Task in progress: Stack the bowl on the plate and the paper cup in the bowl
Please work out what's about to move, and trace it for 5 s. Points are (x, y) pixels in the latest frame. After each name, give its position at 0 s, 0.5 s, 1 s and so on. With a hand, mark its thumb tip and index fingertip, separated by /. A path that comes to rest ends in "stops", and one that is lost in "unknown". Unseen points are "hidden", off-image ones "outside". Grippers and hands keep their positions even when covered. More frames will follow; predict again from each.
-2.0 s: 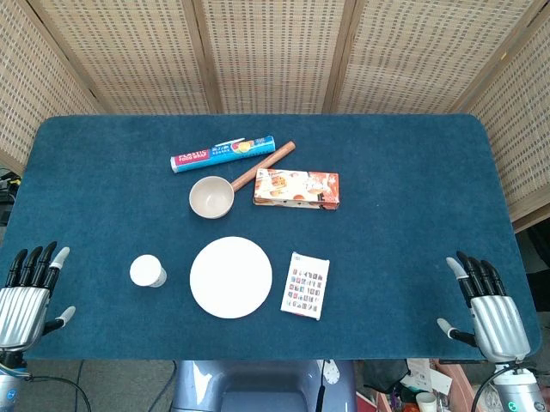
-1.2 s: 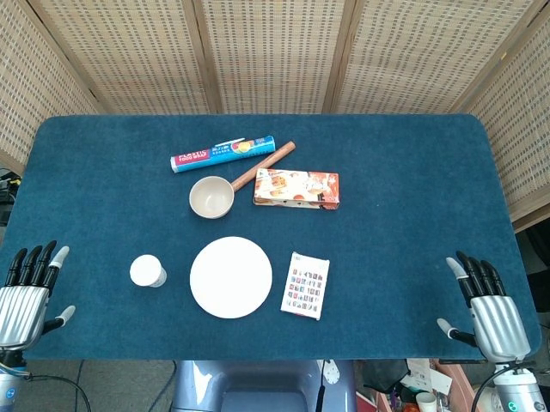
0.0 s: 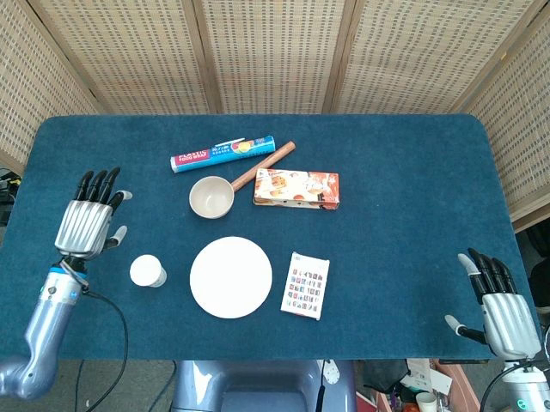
beige bowl: (211, 197) (211, 197) (211, 197) (211, 197) (212, 197) (212, 197) (207, 194) (211, 219) (216, 253) (228, 266) (227, 273)
left robot hand: (125, 227)/(131, 196) (162, 221)/(169, 197) (183, 222)/(191, 198) (193, 222)/(201, 199) (197, 218)/(206, 201) (198, 215)/(207, 202) (193, 214)/(204, 199) (195, 236)/(207, 222) (198, 269)/(211, 256) (211, 281)/(224, 268) (211, 287)/(224, 275)
right robot hand: (446, 317)/(459, 255) (452, 313)/(467, 251) (458, 311)/(477, 249) (461, 309)/(481, 248) (462, 309)/(483, 247) (462, 309)/(482, 247) (461, 310)/(481, 249) (459, 311)/(479, 249) (461, 311)/(482, 249) (465, 310)/(487, 248) (467, 310)/(491, 248)

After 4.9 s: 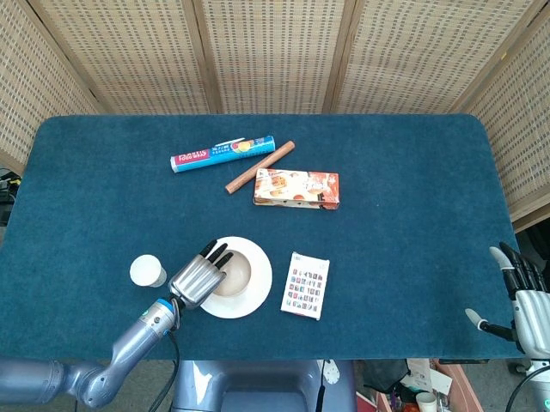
white paper cup: (148, 271) (148, 271) (148, 271) (148, 271) (148, 271) (148, 271) (148, 271) (148, 271) (149, 271) (155, 265) (188, 258)
left robot hand: (211, 287)/(223, 275) (211, 287)/(224, 276) (211, 288)/(224, 273) (204, 286)/(221, 261) (163, 283)/(176, 256) (133, 290)/(142, 266) (131, 290)/(139, 269) (137, 289)/(144, 270) (140, 287)/(147, 269) (143, 281)/(151, 264) (176, 273)/(187, 256)

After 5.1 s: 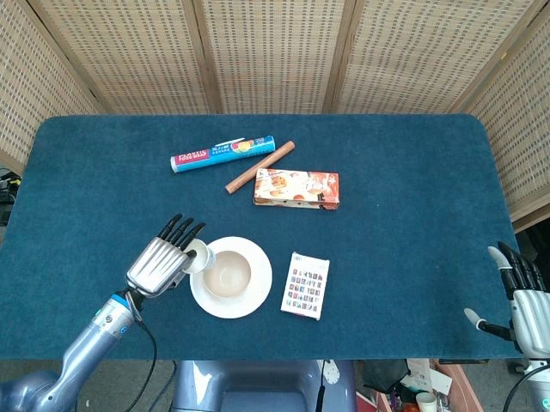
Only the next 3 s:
white paper cup: (196, 257) (221, 267) (223, 271) stops
left robot hand: (184, 272)/(195, 255) (210, 280)/(223, 264) (212, 284)/(225, 267) (213, 285)/(226, 266) (202, 279)/(217, 255) (159, 278)/(169, 241) (113, 288)/(115, 236)

